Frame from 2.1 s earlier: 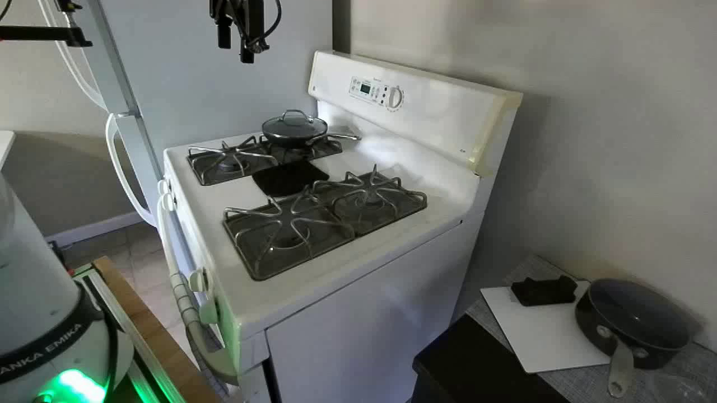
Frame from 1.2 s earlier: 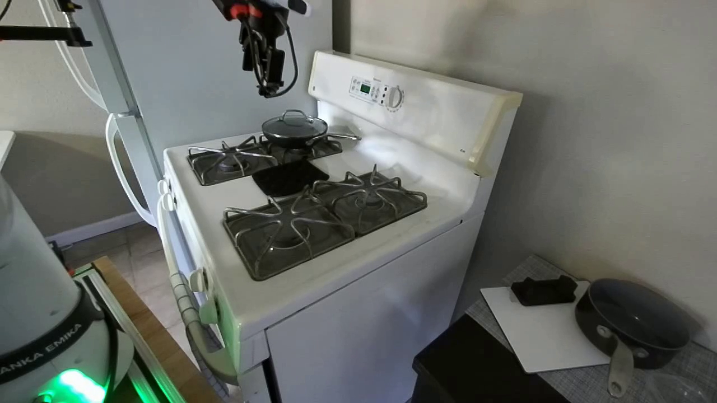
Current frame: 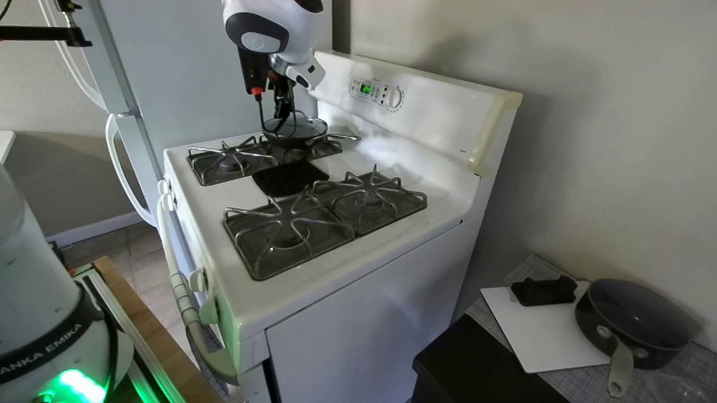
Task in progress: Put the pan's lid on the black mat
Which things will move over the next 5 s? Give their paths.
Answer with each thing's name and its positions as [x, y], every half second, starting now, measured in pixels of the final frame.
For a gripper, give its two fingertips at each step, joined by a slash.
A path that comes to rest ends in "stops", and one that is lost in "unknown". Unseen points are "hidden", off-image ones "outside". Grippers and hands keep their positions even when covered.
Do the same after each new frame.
gripper: [278, 118]/[271, 92] [279, 117]/[272, 91] [285, 113]/[278, 87] [290, 117]/[284, 92] [294, 117]/[287, 91] [297, 121]/[290, 96] [296, 121]/[290, 96] [296, 119]/[291, 101] [296, 119]/[290, 98] [297, 117]/[295, 111] [297, 116]/[295, 112]

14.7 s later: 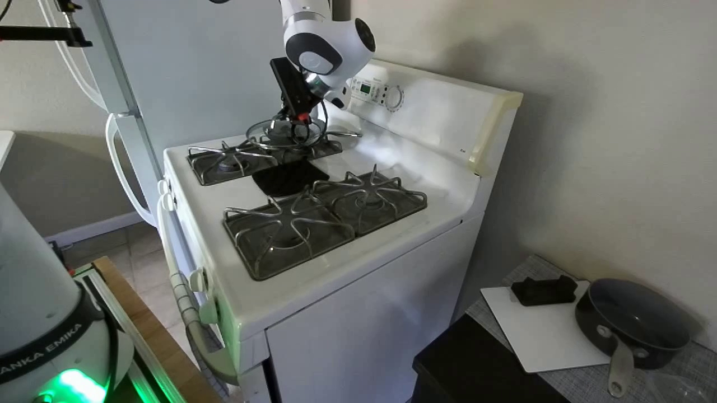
glass pan lid: [285, 132] [281, 145] [281, 148] [278, 151] [279, 155] [281, 158] [282, 163] [286, 168] stops
gripper: [282, 121]/[281, 119] [281, 131]/[280, 130] [282, 135]/[281, 133] [277, 138]/[277, 136] [277, 143]/[277, 142] [279, 145]/[279, 144] [280, 150]/[280, 148] [285, 154]/[284, 153] stops

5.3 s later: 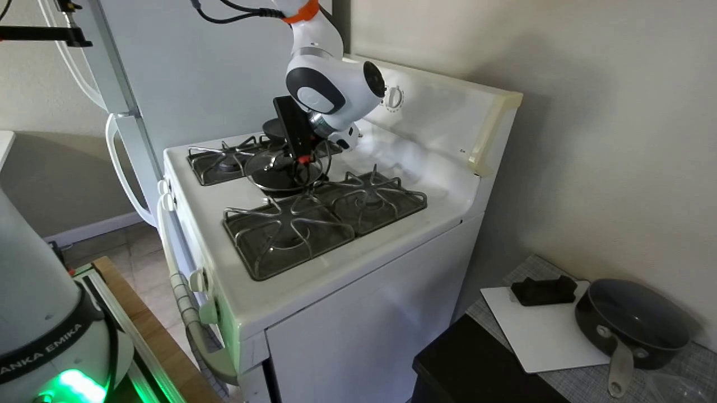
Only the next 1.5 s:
gripper: [286, 156]/[284, 151] [293, 159]/[285, 137] [303, 151]/[286, 124] [308, 125]/[282, 104]

